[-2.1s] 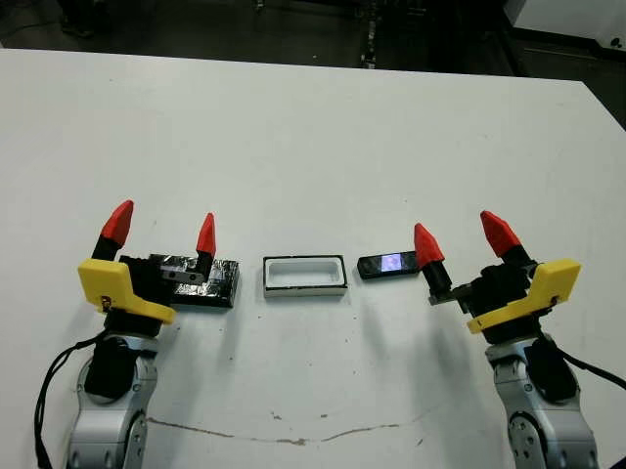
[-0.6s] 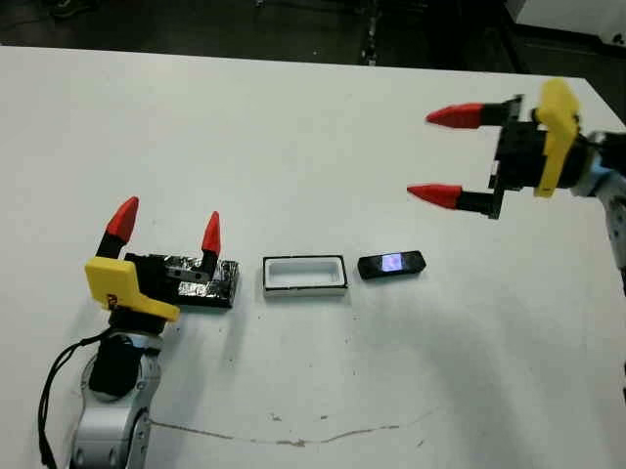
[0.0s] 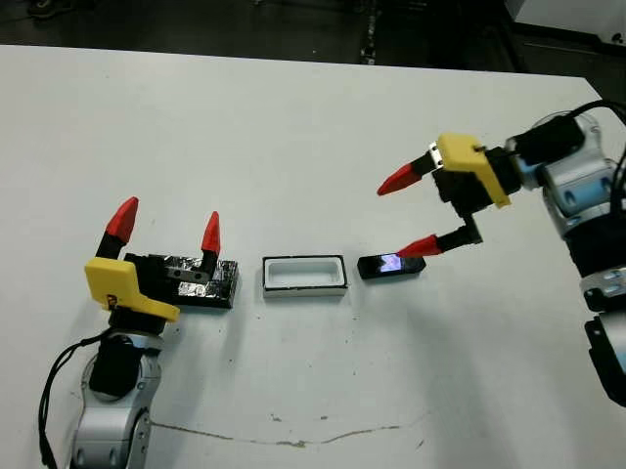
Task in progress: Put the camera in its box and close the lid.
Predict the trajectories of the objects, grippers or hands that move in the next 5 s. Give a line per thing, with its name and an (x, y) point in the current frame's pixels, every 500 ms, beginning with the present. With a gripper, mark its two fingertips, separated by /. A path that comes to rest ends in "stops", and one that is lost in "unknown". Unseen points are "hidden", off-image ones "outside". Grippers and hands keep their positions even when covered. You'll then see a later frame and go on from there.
small black camera: (391, 265) (391, 265) (391, 265) (391, 265) (391, 264) (388, 253) (383, 221) (361, 227) (335, 243) (309, 260) (305, 264)
right gripper: (396, 254)/(378, 193) (396, 276)/(375, 219) (393, 289)/(370, 234) (389, 294)/(370, 243) (381, 283)/(371, 251) (376, 266)/(372, 244) (369, 231)/(371, 208) (347, 237)/(350, 214) (321, 253)/(324, 229) (296, 269)/(298, 245) (292, 275)/(293, 250)

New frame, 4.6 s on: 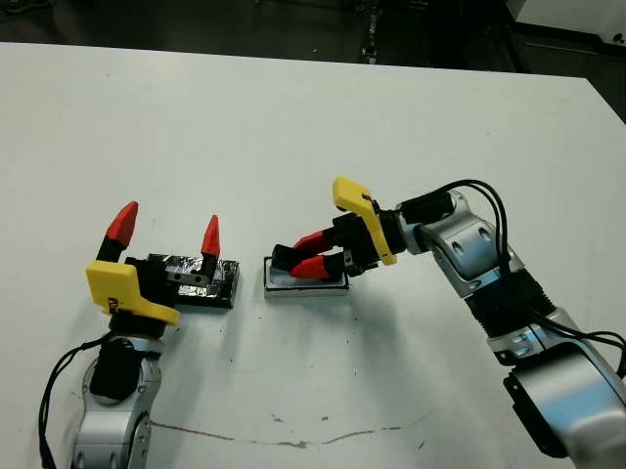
left gripper: (136, 201)/(215, 215) (135, 201)/(215, 214) (135, 201)/(215, 214) (136, 201)/(215, 215) (136, 201)/(215, 215) (136, 201)/(215, 215) (135, 201)/(216, 214) (136, 199)/(217, 214) (139, 191)/(209, 219) (148, 170)/(178, 234) (168, 174)/(162, 256)
right gripper: (291, 273)/(292, 248) (292, 275)/(293, 251) (294, 278)/(294, 253) (306, 289)/(302, 257) (316, 286)/(310, 239) (342, 254)/(351, 198) (393, 223)/(423, 190) (433, 233)/(451, 226) (449, 229)/(455, 228) stops

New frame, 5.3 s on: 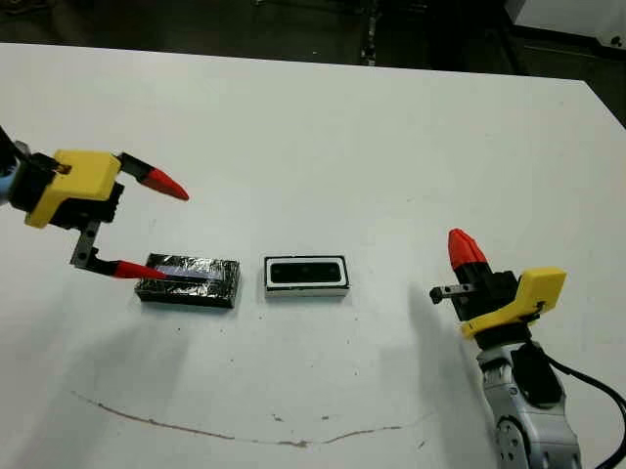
glossy black box lid: (188, 280) (188, 280) (188, 280) (188, 280) (188, 280) (189, 281) (189, 281) (197, 273) (209, 260) (250, 244) (259, 248)
left gripper: (189, 198)/(166, 277) (211, 226)/(186, 300) (216, 247)/(190, 316) (217, 251)/(193, 319) (215, 252)/(194, 319) (217, 254)/(201, 314) (218, 256)/(209, 310) (222, 248)/(222, 296) (227, 234)/(237, 276) (261, 217)/(278, 257) (270, 221)/(286, 261)
right gripper: (451, 231)/(457, 229) (452, 231)/(458, 229) (451, 232)/(457, 230) (450, 232)/(456, 230) (451, 233)/(457, 231) (450, 233)/(456, 231) (448, 233)/(454, 231) (445, 234)/(451, 232) (441, 236)/(447, 233) (436, 238)/(442, 235) (435, 238)/(441, 235)

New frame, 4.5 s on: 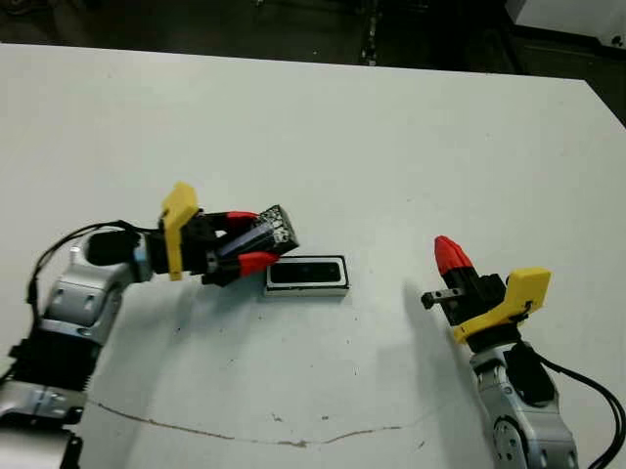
small black camera: (305, 272) (305, 272) (305, 272) (305, 272) (307, 272) (313, 273) (313, 273) (313, 273) (316, 275) (318, 276) (307, 272)
glossy black box lid: (250, 244) (259, 248) (268, 252) (275, 255) (280, 257) (286, 256) (289, 255) (294, 259) (297, 255) (300, 257) (291, 247)
left gripper: (261, 217)/(278, 257) (270, 221)/(286, 261) (278, 224)/(295, 264) (286, 228)/(302, 268) (291, 230)/(307, 270) (297, 230)/(314, 270) (300, 230)/(317, 269) (308, 234)/(323, 275) (308, 232)/(326, 269) (311, 234)/(328, 273) (302, 224)/(316, 266)
right gripper: (436, 238)/(442, 235) (435, 238)/(441, 235) (435, 238)/(441, 235) (433, 238)/(439, 235) (431, 239)/(437, 236) (431, 239)/(437, 237) (430, 241)/(436, 238) (431, 239)/(437, 237) (447, 233)/(453, 231) stops

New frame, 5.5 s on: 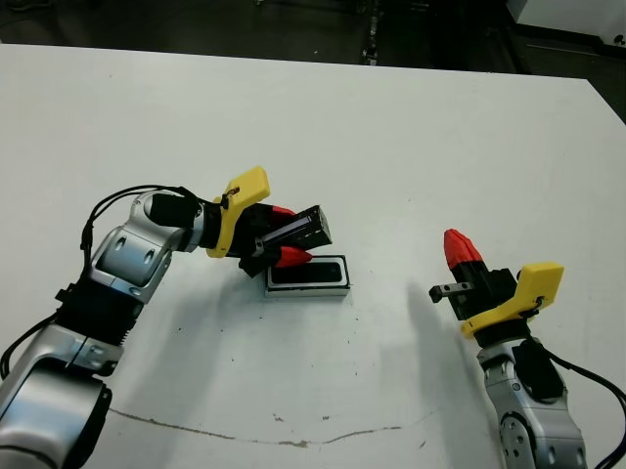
glossy black box lid: (287, 238) (285, 245) (283, 251) (288, 254) (294, 256) (299, 259) (304, 260) (314, 270) stops
left gripper: (298, 216)/(312, 257) (297, 222)/(311, 263) (296, 228)/(309, 270) (302, 231)/(314, 273) (307, 234)/(320, 276) (313, 236)/(325, 279) (318, 236)/(329, 281) (342, 235)/(344, 286) (349, 228)/(350, 294) (350, 231)/(358, 298) (350, 234)/(365, 302)

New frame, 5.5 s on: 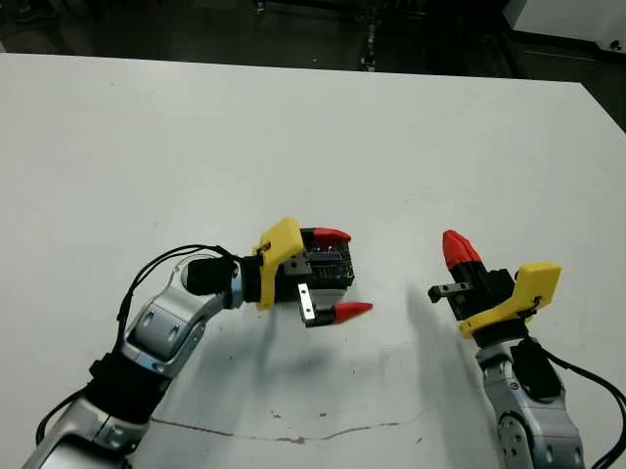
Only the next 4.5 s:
left gripper: (351, 237)/(373, 306) (339, 232)/(361, 297) (338, 221)/(362, 294) (310, 176)/(337, 246) (286, 180)/(304, 236) (289, 197)/(302, 251) (294, 208)/(306, 260) (299, 217)/(310, 268) (300, 228)/(311, 277) (301, 234)/(313, 283)

